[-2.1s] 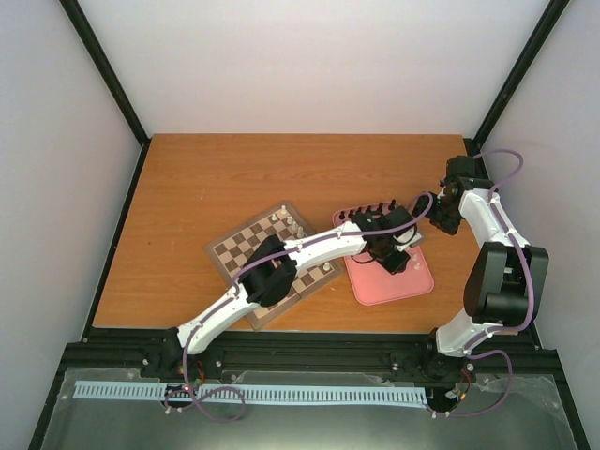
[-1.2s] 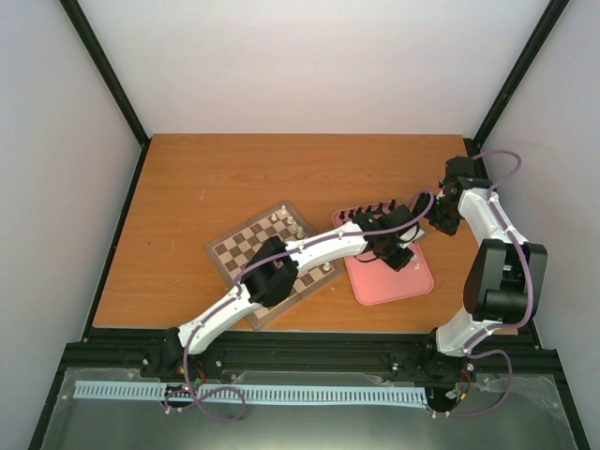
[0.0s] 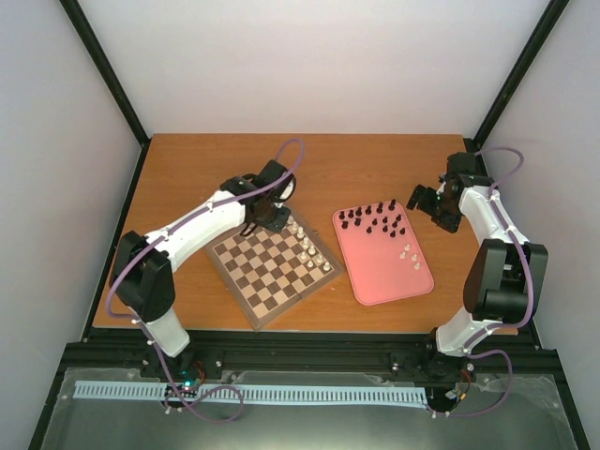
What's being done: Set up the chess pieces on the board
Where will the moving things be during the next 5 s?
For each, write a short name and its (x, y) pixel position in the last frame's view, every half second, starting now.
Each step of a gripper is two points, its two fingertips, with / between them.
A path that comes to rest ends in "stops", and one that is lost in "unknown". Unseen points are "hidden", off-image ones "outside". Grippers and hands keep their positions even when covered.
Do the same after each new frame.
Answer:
robot's left gripper: (275, 219)/(275, 220) (274, 227)/(275, 227) (278, 229)/(279, 229) (280, 225)/(280, 225) (279, 224)/(280, 225) (278, 224)/(281, 225) (275, 218)/(281, 221) (289, 205)/(305, 214) (377, 253)/(387, 266) (393, 254)/(403, 265) (396, 252)/(405, 261)

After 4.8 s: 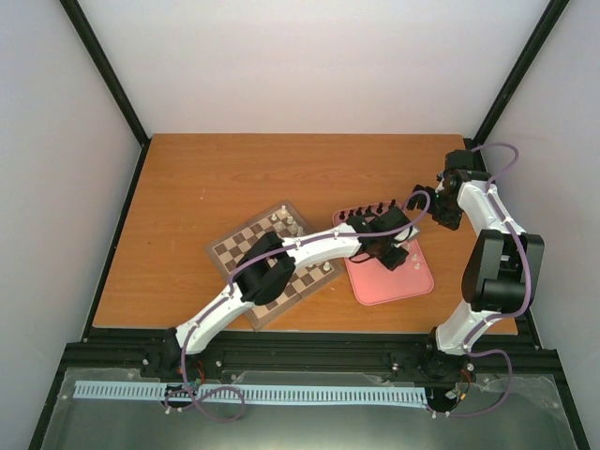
robot's left gripper: (393, 254)/(403, 264) (402, 247)/(411, 255) (402, 251)/(407, 256) (404, 254)/(405, 254) (378, 244)/(379, 245) (312, 217)/(313, 217) (273, 228)/(274, 228) (278, 233)/(279, 233) (282, 232)/(283, 233) stops

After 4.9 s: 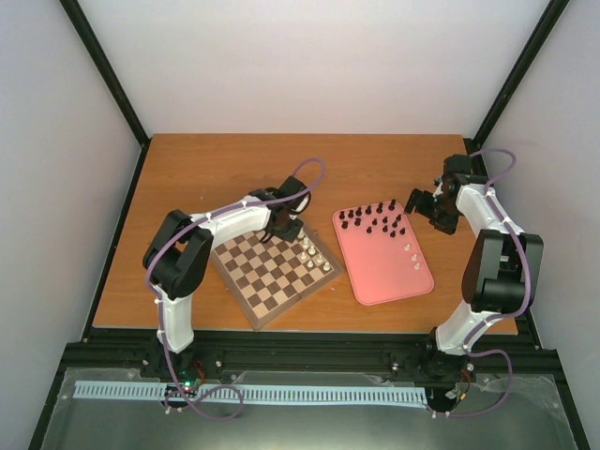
white pawn: (407, 247) (407, 247) (407, 247) (407, 247) (407, 247) hidden hidden hidden hidden hidden (368, 142)
robot's left gripper: (284, 230)/(286, 231) (284, 229)/(287, 231) (283, 230)/(287, 232) (283, 231)/(286, 233) (276, 215)/(285, 219) (347, 225)/(359, 236) (390, 241)/(400, 250) (399, 246)/(408, 253) (403, 246)/(409, 250) (407, 247)/(407, 247) (392, 246)/(397, 250)

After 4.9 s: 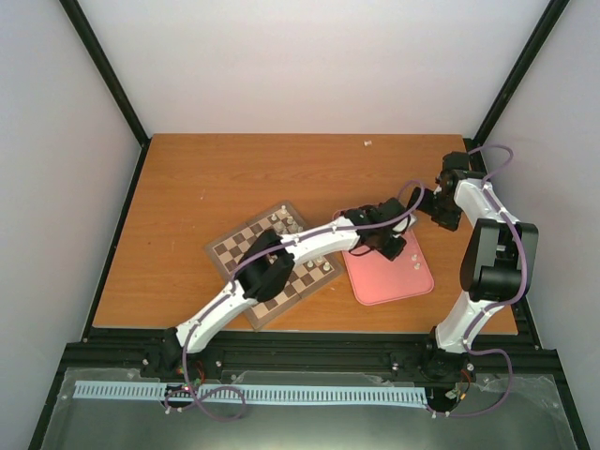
robot's left gripper: (396, 247)/(398, 249) (383, 193)/(403, 210) (274, 172)/(303, 182) (234, 171)/(269, 178) (234, 174)/(270, 182) (234, 174)/(269, 182) (232, 174)/(267, 182) (231, 177)/(266, 185) (229, 178)/(265, 186) (229, 179)/(265, 186) (223, 175)/(260, 183)
robot's right gripper: (409, 211)/(439, 225) (414, 216)/(446, 231) (402, 245)/(427, 253) (403, 256)/(421, 262) (409, 251)/(418, 254) (411, 253)/(418, 255) (412, 259)/(416, 260) (413, 256)/(418, 257) (415, 254)/(417, 255) (370, 229)/(371, 229) (323, 245)/(324, 244)

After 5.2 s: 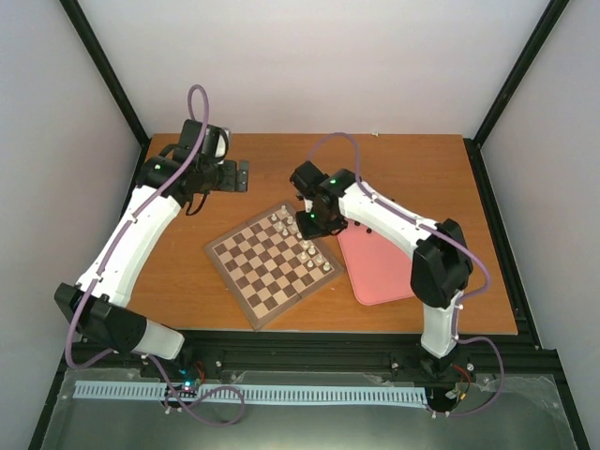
robot's right gripper: (310, 237)/(311, 236) (291, 242)/(292, 242) (295, 246)/(297, 246) (297, 247)/(298, 247) (296, 248)/(297, 248) (294, 248)/(300, 246) (289, 246)/(298, 242) (344, 222)/(365, 220) (402, 256)/(423, 262) (409, 264)/(425, 270) (413, 265)/(419, 267)

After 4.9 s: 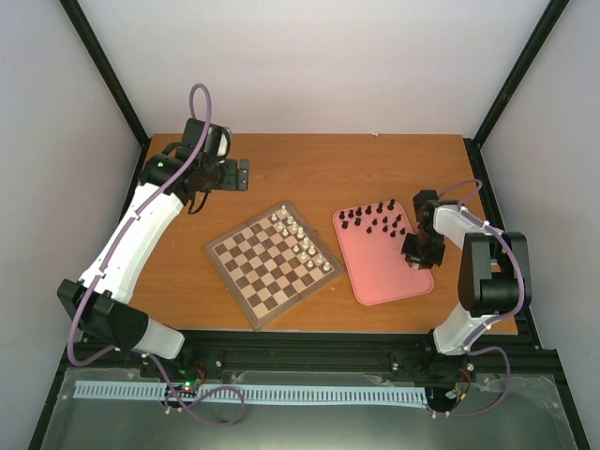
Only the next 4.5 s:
white pawn: (417, 266) (416, 265) hidden hidden hidden hidden (316, 273) stops
robot's right gripper: (412, 265)/(419, 268) (415, 266)/(417, 266) (366, 237)/(367, 237) (316, 262)/(318, 262) (314, 275)/(316, 275) (317, 277)/(318, 277) (318, 274)/(319, 273) (316, 276)/(320, 273) (304, 269)/(320, 261) (326, 206)/(362, 204)

